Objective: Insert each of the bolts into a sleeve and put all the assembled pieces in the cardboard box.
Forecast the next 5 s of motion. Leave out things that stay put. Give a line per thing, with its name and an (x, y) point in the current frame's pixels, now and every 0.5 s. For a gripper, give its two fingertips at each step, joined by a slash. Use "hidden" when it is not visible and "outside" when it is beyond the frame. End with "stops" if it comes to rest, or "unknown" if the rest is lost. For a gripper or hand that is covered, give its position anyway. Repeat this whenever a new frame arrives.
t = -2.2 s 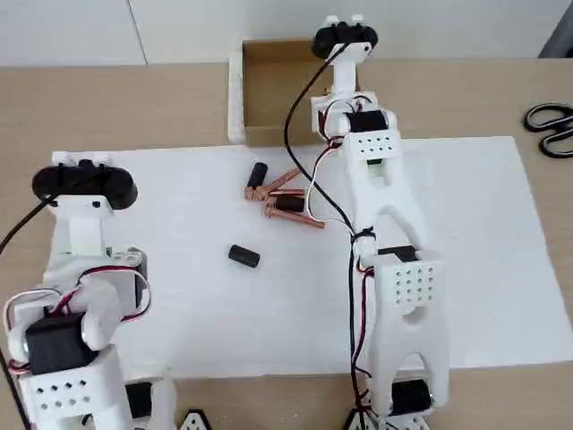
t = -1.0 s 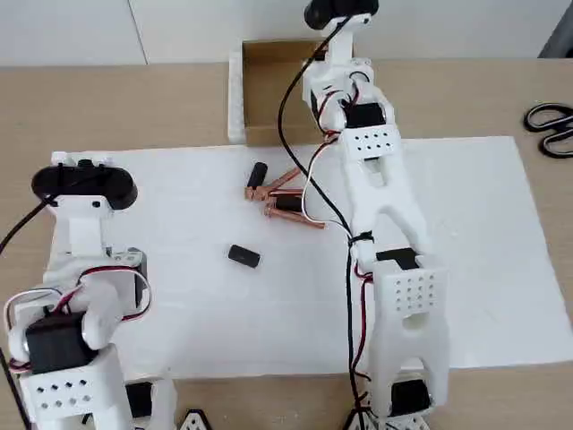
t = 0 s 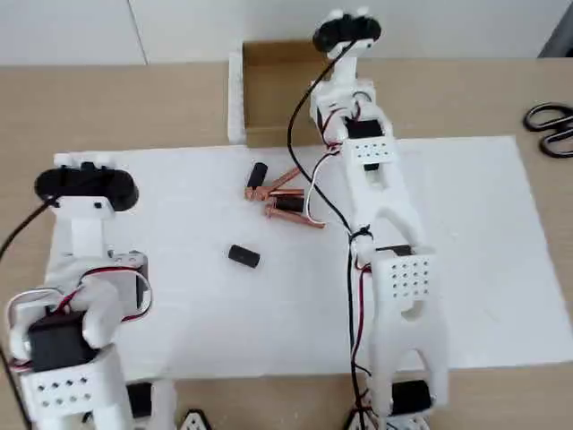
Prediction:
left gripper: (108, 252)/(133, 253) (108, 252)/(133, 253) (108, 252)/(133, 253) (106, 252)/(130, 253) (100, 254)/(124, 254) (94, 256)/(118, 255) (94, 256)/(118, 255) (94, 256)/(118, 255) (72, 267)/(96, 262) (39, 291)/(61, 281) (7, 321)/(25, 306)
right gripper: (320, 110)/(341, 107) (333, 102)/(356, 100) (334, 126)/(357, 120) (323, 151)/(345, 142) (293, 181)/(311, 167) (263, 210)/(277, 191) (261, 208)/(274, 189) (264, 204)/(278, 185) (246, 229)/(260, 210) (232, 255)/(247, 234) (233, 268)/(250, 243)

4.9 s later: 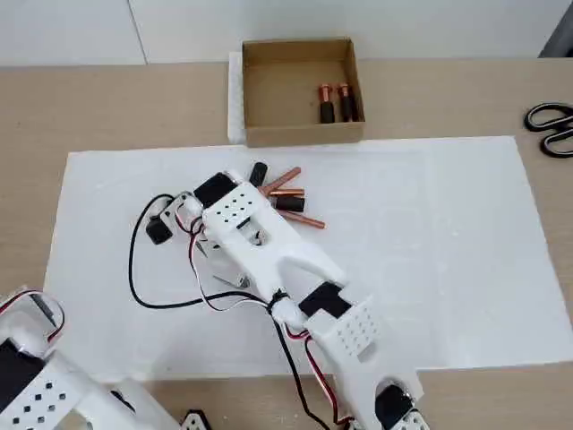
left gripper: (7, 321)/(25, 306) (7, 321)/(25, 306) (7, 321)/(25, 306) (7, 321)/(25, 306) (14, 313)/(33, 299) (30, 292)/(52, 281) (136, 231)/(161, 231) (242, 218)/(265, 219) (257, 217)/(279, 213) (272, 216)/(293, 206) (279, 218)/(300, 205)
right gripper: (233, 268)/(250, 243) (234, 268)/(251, 244) (235, 262)/(246, 246) (235, 262)/(245, 246) (253, 230)/(264, 216) (285, 182)/(300, 171) (381, 202)/(398, 195) (394, 207)/(412, 202) stops

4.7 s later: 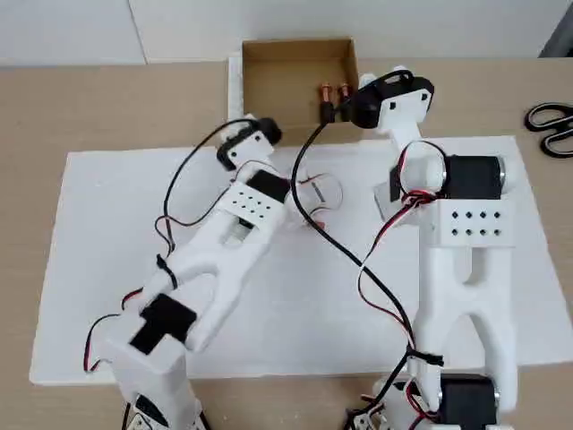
copper bolt: (294, 217) (294, 217) (294, 217) hidden hidden hidden hidden (290, 250) (259, 244) (216, 227) (201, 235)
left gripper: (278, 216)/(299, 203) (280, 220)/(300, 205) (282, 223)/(301, 207) (287, 226)/(305, 209) (290, 228)/(308, 211) (291, 234)/(308, 218) (290, 247)/(304, 236) (285, 258)/(297, 251) (254, 249)/(266, 244) (210, 233)/(222, 233) (194, 240)/(206, 243)

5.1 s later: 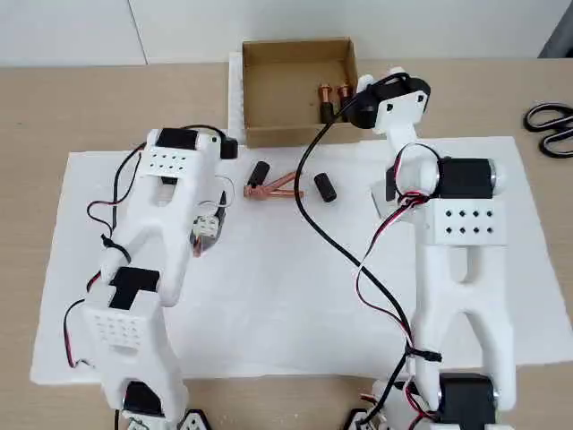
copper bolt: (199, 238) (203, 239) (205, 236) (205, 236) (205, 236) (205, 236) (203, 228) (200, 219) (210, 226) stops
left gripper: (192, 243)/(204, 245) (192, 242)/(211, 246) (195, 228)/(215, 233) (196, 224)/(216, 228) (196, 227)/(216, 230) (197, 231)/(216, 235) (196, 221)/(212, 225) (195, 212)/(208, 214) (198, 210)/(217, 213) (201, 215)/(218, 217) (201, 216)/(216, 218)

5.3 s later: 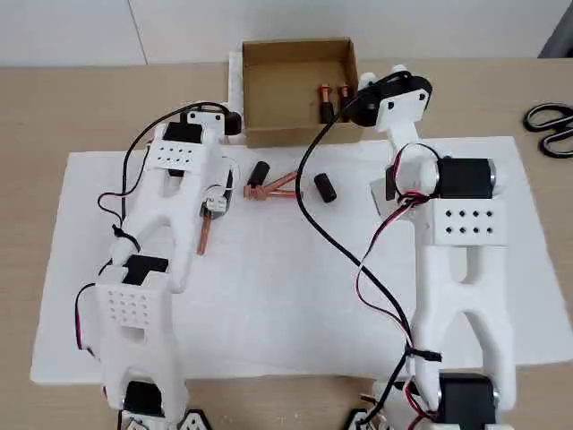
black sleeve: hidden hidden (367, 202) (345, 218) (321, 218) (305, 226) (291, 239) (291, 239) (282, 246) (277, 250) (277, 250)
copper bolt: (206, 228) (195, 204) (179, 194) (175, 200) (192, 179) (230, 127) (222, 129) (227, 156) (251, 174) (255, 185) (259, 190)
left gripper: (201, 216)/(214, 218) (191, 193)/(203, 195) (174, 185)/(186, 187) (169, 188)/(181, 187) (184, 170)/(197, 168) (223, 126)/(240, 127) (214, 130)/(233, 131) (219, 160)/(237, 160) (244, 177)/(259, 178) (248, 188)/(264, 189) (253, 195)/(269, 196)
right gripper: (388, 202)/(406, 197) (378, 201)/(397, 195) (357, 207)/(377, 200) (335, 219)/(355, 213) (310, 218)/(330, 213) (293, 228)/(315, 221) (279, 241)/(300, 233) (279, 242)/(300, 234) (271, 249)/(291, 240) (266, 254)/(286, 245) (266, 254)/(286, 245)

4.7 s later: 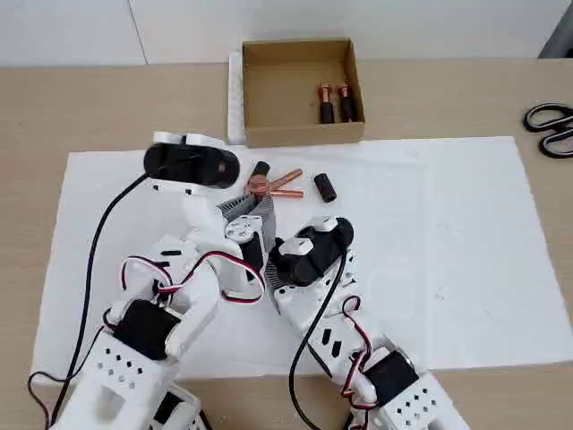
black sleeve: (277, 250) (277, 250) (277, 250) (276, 250) hidden hidden hidden hidden hidden hidden (331, 230)
copper bolt: (258, 190) (261, 191) (263, 193) (263, 198) (262, 209) (267, 222) (267, 230) (268, 235) (273, 244) (290, 239) (330, 219)
left gripper: (252, 194)/(268, 195) (254, 196)/(269, 197) (257, 197)/(272, 199) (256, 203)/(272, 204) (256, 213)/(271, 214) (260, 225)/(275, 226) (261, 232)/(276, 234) (261, 236)/(277, 238) (264, 239)/(285, 248) (207, 230)/(234, 233) (134, 221)/(166, 217)
right gripper: (266, 254)/(286, 245) (266, 254)/(286, 245) (267, 254)/(286, 245) (266, 254)/(285, 245) (264, 255)/(284, 246) (266, 255)/(286, 246) (266, 255)/(286, 246) (266, 255)/(286, 246) (267, 255)/(286, 246) (282, 248)/(302, 241) (320, 228)/(341, 222)

